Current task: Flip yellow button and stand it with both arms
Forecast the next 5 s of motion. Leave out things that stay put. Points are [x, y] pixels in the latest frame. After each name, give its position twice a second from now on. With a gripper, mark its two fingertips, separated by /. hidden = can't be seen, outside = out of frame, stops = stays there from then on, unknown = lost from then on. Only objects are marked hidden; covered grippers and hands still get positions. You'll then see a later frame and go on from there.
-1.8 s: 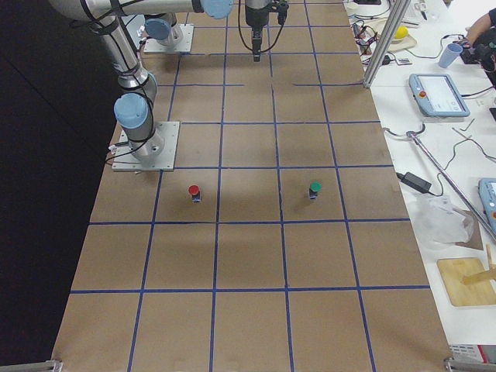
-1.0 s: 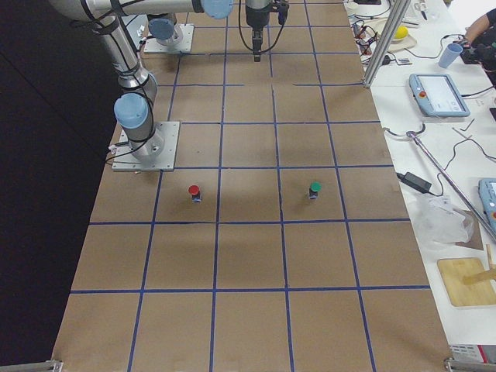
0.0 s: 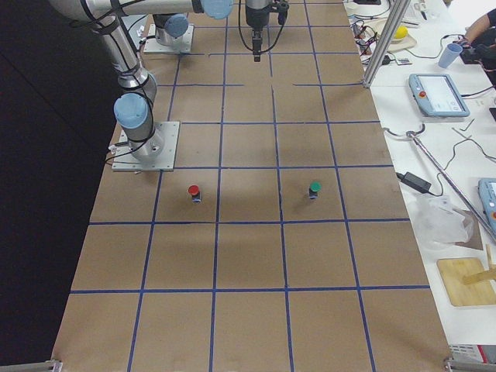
robot's left gripper: outside outside/[250, 0] [259, 2]/[249, 7] [259, 5]/[249, 10] [257, 7]/[253, 9] [260, 8]/[256, 10] [264, 14]/[260, 13] [263, 10]/[260, 4] [258, 4]/outside stops
robot's right gripper: [259, 46]/[257, 61] [259, 46]/[258, 62] [259, 46]/[258, 62] [259, 46]/[258, 62] [259, 46]/[258, 62] [259, 46]/[258, 62] [259, 46]/[258, 62] [259, 46]/[258, 62] [259, 47]/[257, 62] [260, 45]/[258, 63] [264, 22]/[253, 45]

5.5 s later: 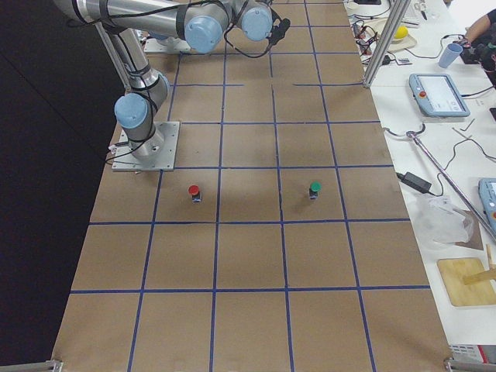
robot's right gripper: outside/[254, 20] outside/[250, 13] outside/[245, 14] outside/[241, 14] outside/[243, 13] outside/[244, 12] outside/[244, 10] outside/[248, 5] outside/[248, 4] outside/[248, 5] [248, 12]/[242, 21]

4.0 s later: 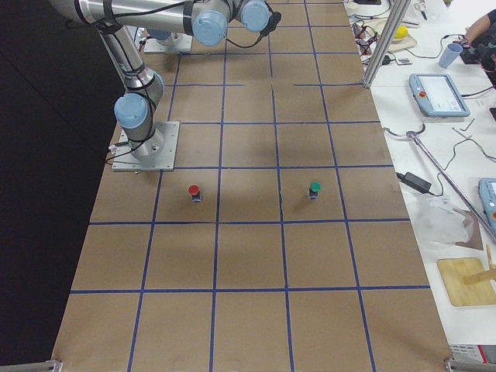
yellow push button: hidden hidden hidden [230, 48] [233, 80] [236, 114] [240, 148] [243, 173] [244, 179] [245, 185] [246, 188]
robot's left gripper: outside [256, 2]/outside [259, 9]/outside [269, 9]/[268, 6] outside/[272, 0] outside stops
robot's right gripper: outside/[248, 4] outside/[248, 5] [248, 12]/[242, 21] [233, 44]/[233, 53] [237, 71]/[241, 78] [233, 108]/[242, 113] [238, 145]/[248, 145] [239, 179]/[248, 175] [238, 186]/[247, 181] [240, 184]/[249, 179] [242, 185]/[251, 181]

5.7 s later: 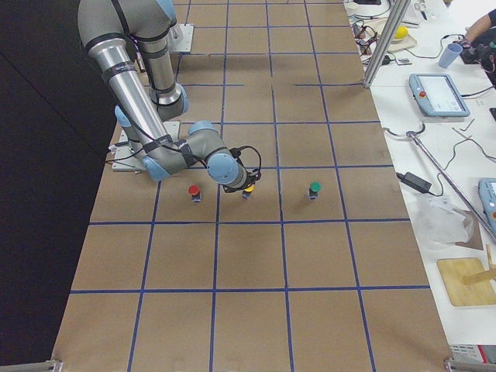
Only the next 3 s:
robot's right gripper: [242, 187]/[253, 182] [241, 188]/[264, 182] [251, 166]/[278, 164] [266, 119]/[294, 125] [271, 76]/[295, 86] [268, 50]/[286, 63] [269, 40]/[277, 55]

